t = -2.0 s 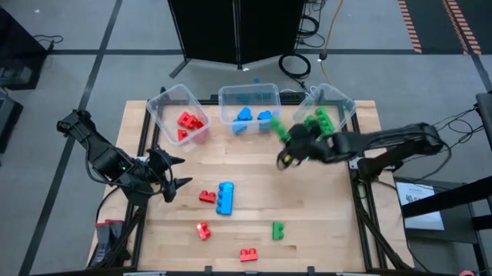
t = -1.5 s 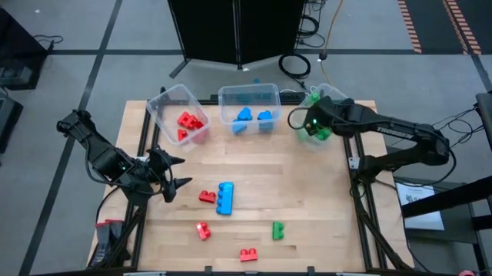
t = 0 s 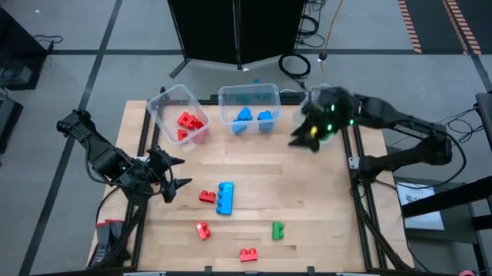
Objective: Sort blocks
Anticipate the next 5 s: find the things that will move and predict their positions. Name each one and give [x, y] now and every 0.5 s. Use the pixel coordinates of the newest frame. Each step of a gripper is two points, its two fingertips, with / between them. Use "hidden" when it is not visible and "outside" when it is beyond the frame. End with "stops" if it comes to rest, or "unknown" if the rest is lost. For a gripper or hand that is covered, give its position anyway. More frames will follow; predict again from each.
small green block: [278, 231] [278, 231] [278, 231] hidden hidden hidden hidden hidden hidden hidden [287, 141]
robot's right gripper: [288, 143]/[291, 135] [273, 218]/[269, 203] [274, 234]/[269, 218] [280, 239]/[274, 225] [283, 237]/[277, 225] [288, 232]/[282, 220] [297, 222]/[288, 212] [298, 224]/[288, 216] [298, 224]/[289, 217] [277, 215]/[276, 208] [295, 131]/[299, 126]

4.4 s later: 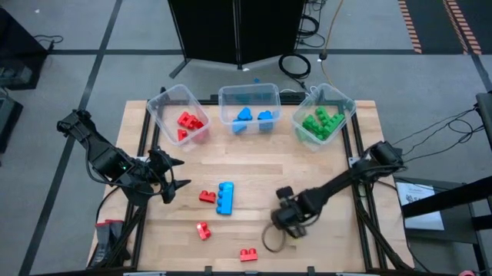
small green block: hidden [284, 143] [297, 133] [309, 124] [313, 127] [316, 129] [316, 129] [316, 129] [316, 129] [316, 129] hidden
red block: [208, 197] [208, 197] [208, 197] [208, 197] [208, 197] [208, 197] [208, 197] [208, 197] [207, 197] [206, 195] [201, 156]
robot's right gripper: [286, 219]/[284, 213] [280, 149]/[283, 143] [320, 117]/[325, 114] [317, 117]/[325, 112] [294, 105]/[304, 97] [245, 152]/[247, 138] [203, 191]/[205, 175] [200, 201]/[203, 186] [211, 203]/[213, 191] [211, 202]/[212, 195] [202, 157]/[205, 150]

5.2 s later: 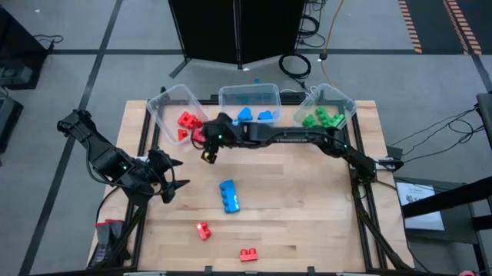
red block: [200, 136] [193, 104] [192, 112] [190, 122] [187, 130] stops
long blue block: [229, 196] [229, 196] [229, 196] [229, 196] [229, 196] [229, 196] [229, 196] [229, 196] [229, 196] hidden [229, 133]
robot's left gripper: [182, 164]/[189, 180] [182, 164]/[189, 180] [182, 164]/[189, 180] [182, 164]/[189, 180] [182, 164]/[189, 180] [182, 164]/[189, 180] [183, 165]/[190, 181] [184, 172]/[191, 188] stops
robot's right gripper: [200, 140]/[204, 134] [192, 109]/[196, 103] [192, 118]/[196, 112] [191, 121]/[198, 110] [196, 117]/[200, 101] [222, 177]/[218, 161] [235, 197]/[222, 191] [235, 200]/[222, 196] [233, 200]/[225, 197] [226, 186]/[226, 185] [227, 136]/[227, 136]

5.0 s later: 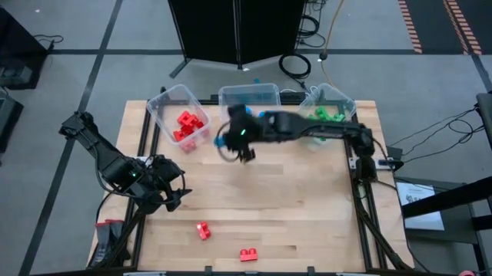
long blue block: [229, 133] [239, 101] [245, 90] [245, 97] [247, 101] [248, 104] [249, 107] [248, 109] [247, 111] [245, 116] [244, 117]
robot's left gripper: [184, 173]/[191, 190] [184, 173]/[191, 189] [184, 173]/[191, 189] [184, 173]/[191, 189] [187, 169]/[195, 185] [187, 114]/[203, 123] [231, 100]/[241, 115] [235, 91]/[244, 107] [233, 87]/[243, 101] [228, 83]/[238, 97] [205, 122]/[204, 140]
robot's right gripper: [227, 136]/[227, 136] [240, 77]/[240, 77] [246, 90]/[247, 89] [246, 99]/[247, 97] [249, 103]/[252, 91] [251, 105]/[253, 89] [249, 102]/[251, 86] [245, 100]/[246, 84] [243, 99]/[245, 84] [250, 100]/[251, 84] [263, 149]/[257, 133]

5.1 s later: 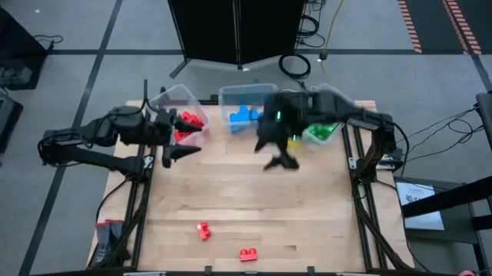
red block: [248, 255] [248, 255] [248, 255] hidden hidden hidden hidden hidden [199, 115] [198, 118] [196, 121]
robot's left gripper: [202, 128]/[201, 146] [195, 138]/[198, 154] [192, 149]/[193, 166] [192, 148]/[193, 165] [191, 148]/[193, 165] [190, 148]/[192, 165] [188, 145]/[192, 161] [180, 141]/[186, 156] [167, 131]/[177, 144] stops
robot's right gripper: [263, 166]/[256, 149] [247, 227]/[239, 209] [238, 259]/[235, 240] [245, 261]/[242, 242] [248, 258]/[246, 242] [252, 253]/[250, 245] [249, 226]/[247, 218] [220, 157]/[221, 149] [197, 117]/[199, 110] [188, 123]/[190, 116] [190, 123]/[196, 110]

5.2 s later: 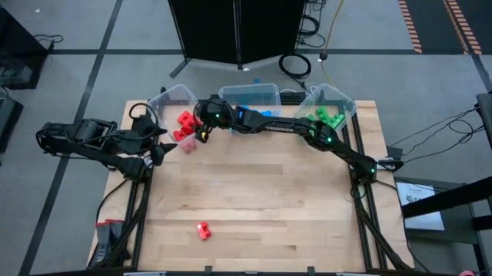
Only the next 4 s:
red block: [203, 231] [203, 231] [203, 231] hidden hidden hidden hidden [192, 121] [190, 109]
robot's right gripper: [189, 123]/[197, 108] [198, 136]/[199, 113] [191, 224]/[185, 203] [188, 242]/[183, 223] [202, 240]/[197, 222] [205, 236]/[203, 220] [203, 214]/[201, 198] [191, 140]/[195, 124] [180, 108]/[189, 95]

